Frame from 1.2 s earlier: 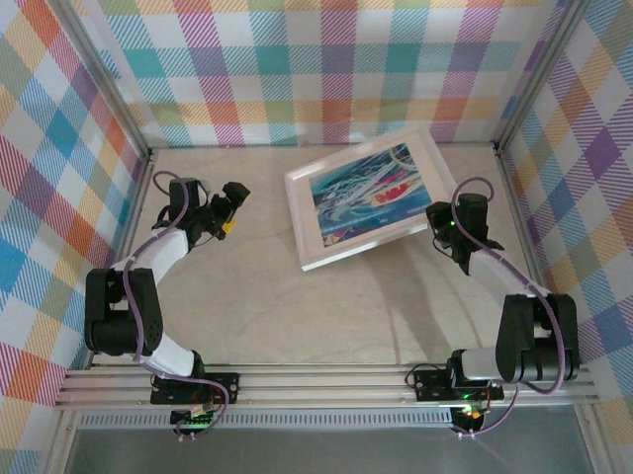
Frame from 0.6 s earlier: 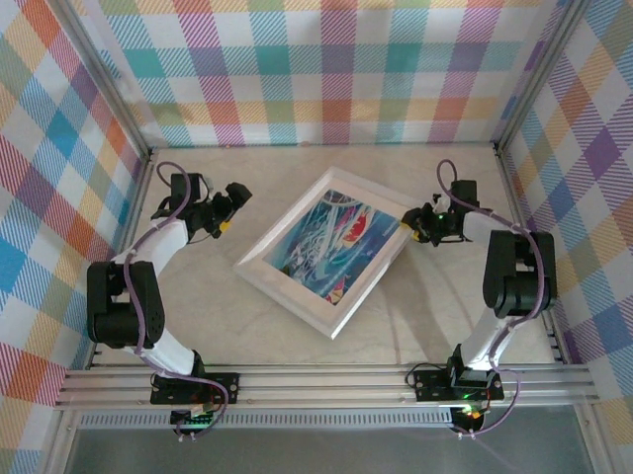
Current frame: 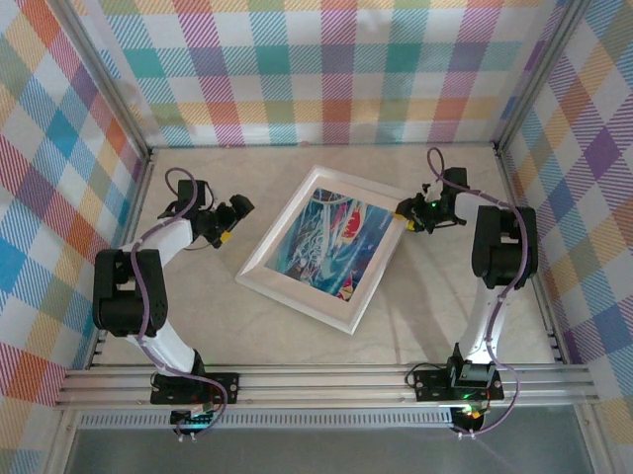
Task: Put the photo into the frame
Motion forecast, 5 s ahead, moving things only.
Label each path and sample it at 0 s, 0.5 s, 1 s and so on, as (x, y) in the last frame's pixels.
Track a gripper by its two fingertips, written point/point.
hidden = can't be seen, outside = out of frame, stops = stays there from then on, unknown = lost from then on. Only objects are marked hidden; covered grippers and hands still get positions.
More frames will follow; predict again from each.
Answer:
white picture frame with photo: (328, 245) (329, 245) (329, 245) (327, 240) (338, 235) (338, 235) (339, 236) (337, 235) (329, 235) stops
robot's left gripper: (232, 233)/(252, 211) (232, 240)/(253, 219) (248, 249)/(272, 231) (264, 266)/(288, 248) (263, 239)/(288, 221) (267, 197)/(293, 189) (269, 207)/(292, 201) (266, 234)/(289, 228) (277, 260)/(304, 251) (221, 210)/(248, 193) (230, 227)/(256, 213)
robot's right gripper: (395, 215)/(401, 221) (404, 208)/(424, 222) (385, 221)/(409, 231) (361, 192)/(384, 199) (372, 190)/(399, 196) (399, 261)/(424, 272) (397, 274)/(411, 286) (413, 250)/(419, 256) (400, 201)/(418, 210) (398, 226)/(420, 235) (393, 244)/(406, 249)

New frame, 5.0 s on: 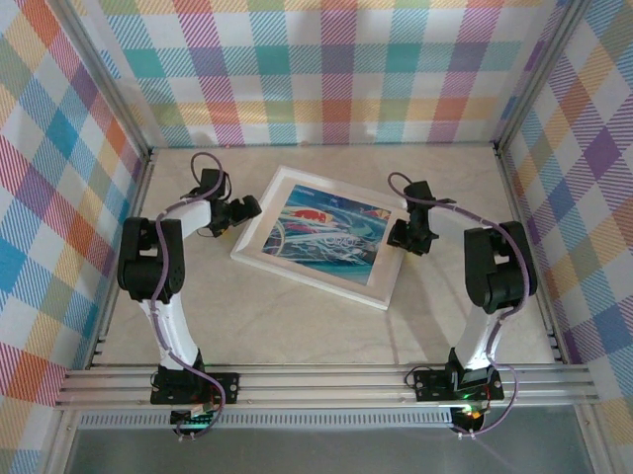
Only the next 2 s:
robot's left gripper: (230, 227)/(256, 213) (245, 246)/(271, 233) (247, 263)/(274, 250) (192, 229)/(225, 215) (186, 250)/(219, 241)
robot's right gripper: (393, 244)/(406, 249) (397, 230)/(403, 232) (393, 223)/(406, 225) (425, 203)/(454, 212) (425, 232)/(456, 238)

